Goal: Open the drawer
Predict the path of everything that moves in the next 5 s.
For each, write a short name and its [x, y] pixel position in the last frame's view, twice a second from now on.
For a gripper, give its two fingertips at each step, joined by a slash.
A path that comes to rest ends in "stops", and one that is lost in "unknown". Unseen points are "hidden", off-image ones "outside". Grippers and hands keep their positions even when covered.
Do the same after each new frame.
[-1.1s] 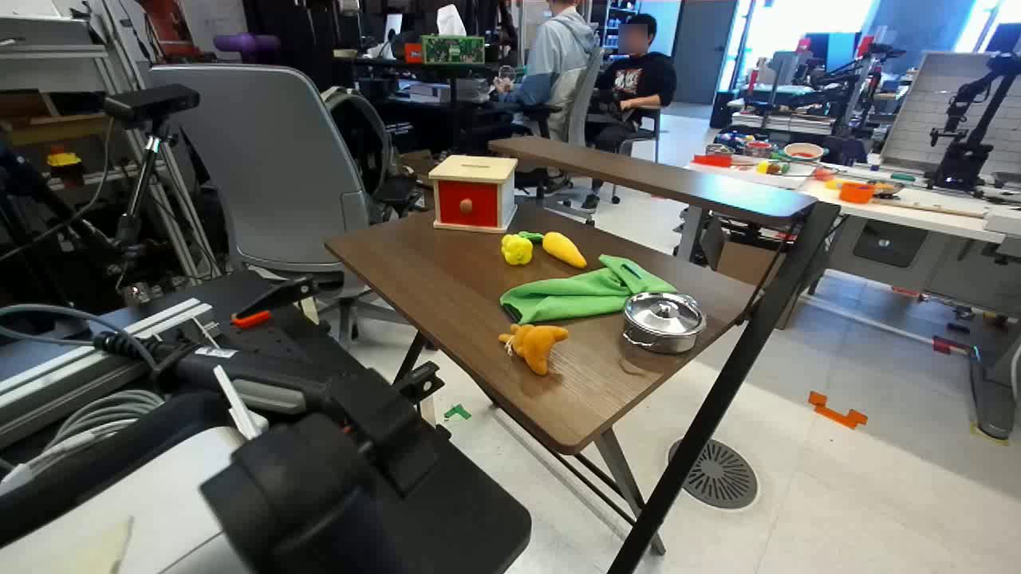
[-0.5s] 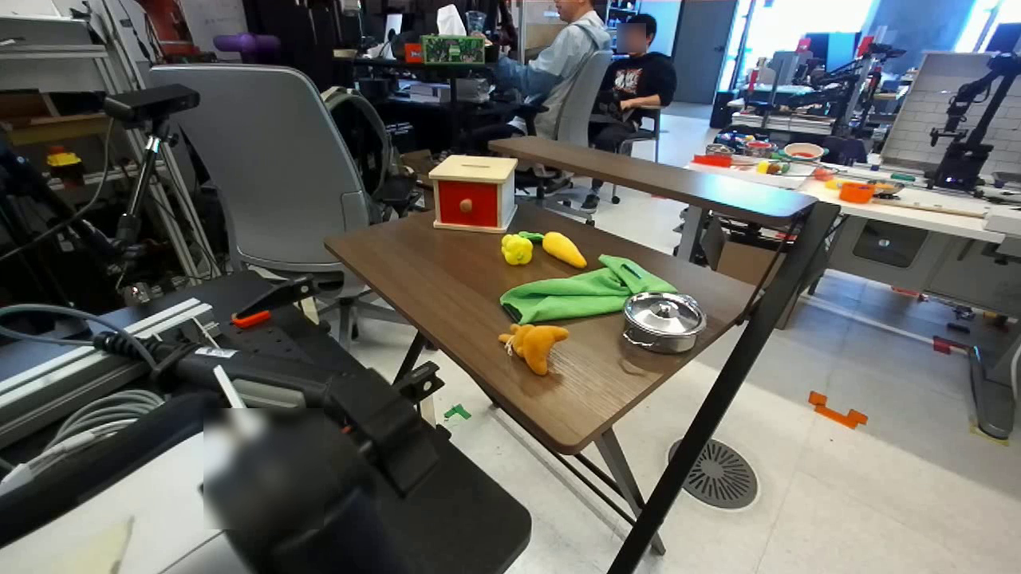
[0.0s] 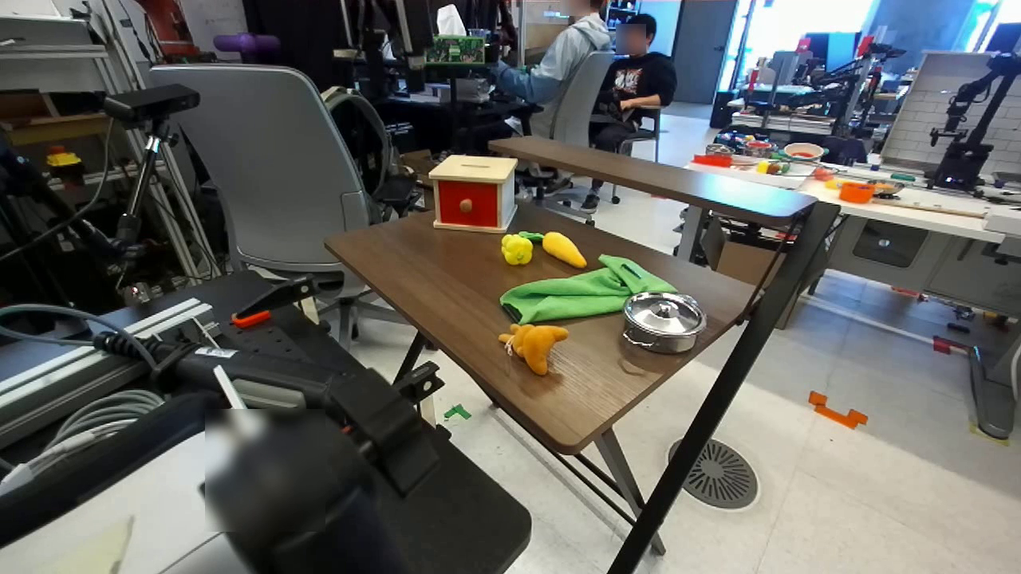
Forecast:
gripper: [420, 92]/[385, 85] [454, 146]/[411, 135] [459, 183]/[413, 176] [475, 200]/[428, 200] [487, 207]/[443, 208] [485, 208]/[443, 207] [478, 213]/[452, 211] [474, 214]/[463, 214] [473, 216]/[461, 214] [468, 221]/[457, 219] [463, 228]/[452, 225]

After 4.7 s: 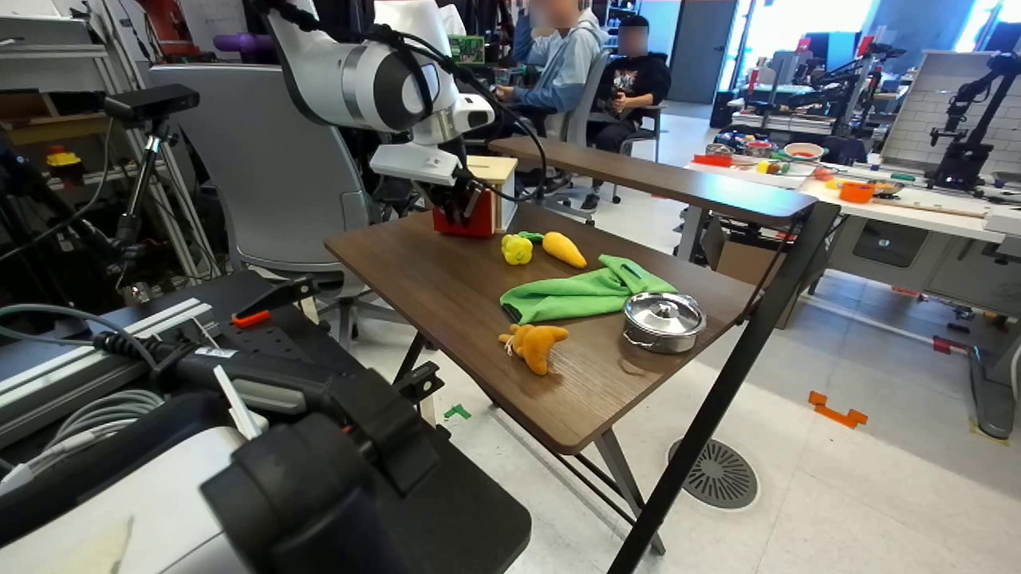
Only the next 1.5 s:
gripper: [466, 225]/[454, 222] [461, 230]/[449, 227] [454, 241]/[437, 236] [441, 260]/[403, 244]

